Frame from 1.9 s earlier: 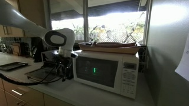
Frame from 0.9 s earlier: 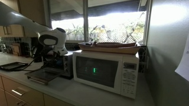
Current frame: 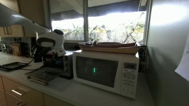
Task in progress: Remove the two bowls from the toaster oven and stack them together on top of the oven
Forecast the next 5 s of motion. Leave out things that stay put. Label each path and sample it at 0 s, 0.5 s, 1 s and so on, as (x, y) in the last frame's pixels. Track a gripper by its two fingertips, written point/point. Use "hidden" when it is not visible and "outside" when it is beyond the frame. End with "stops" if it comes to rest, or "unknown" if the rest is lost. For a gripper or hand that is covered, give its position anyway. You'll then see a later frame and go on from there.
blue bowl: (58, 62) (58, 62) hidden hidden hidden hidden (57, 61) (53, 59) (49, 56) (55, 51) (61, 50)
gripper: (54, 66)/(57, 59) (53, 66)/(55, 60) (53, 68)/(56, 61) (57, 67)/(58, 64) (57, 66)/(58, 63) (58, 65)/(59, 63) (58, 63)/(58, 62) (52, 65)/(52, 64) (49, 58)/(49, 58) (53, 53)/(53, 52) (60, 53)/(60, 53)

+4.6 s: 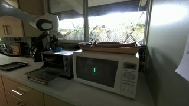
blue bowl: (56, 49) (62, 51) stops
gripper: (55, 53)/(55, 53) (60, 53)/(61, 52) (57, 50)/(58, 47) (48, 53)/(47, 47) (47, 54)/(46, 48) (47, 57)/(44, 51) (48, 59)/(43, 54) (51, 60)/(47, 56) (53, 62)/(49, 58) (54, 62)/(50, 59) (54, 62)/(51, 59)

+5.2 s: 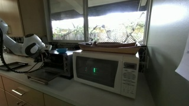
light purple bowl: (50, 59) (50, 59) (50, 59) (49, 59) (48, 58) (48, 58) (48, 59) (42, 59) (40, 51) (48, 46) (58, 46)
gripper: (54, 62)/(51, 59) (53, 60)/(52, 60) (53, 60)/(52, 59) (51, 60)/(49, 58) (50, 58)/(50, 58) (50, 58)/(50, 58) (49, 59)/(49, 58) (44, 59)/(44, 58) (43, 51)/(43, 51) (51, 44)/(51, 44) (61, 47)/(61, 46)

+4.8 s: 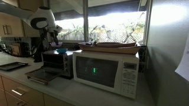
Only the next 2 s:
light purple bowl: (56, 45) (62, 48) (62, 50) stops
gripper: (58, 45)/(58, 45) (63, 48)/(63, 48) (63, 47)/(63, 45) (59, 42)/(58, 38) (52, 38)/(49, 36)

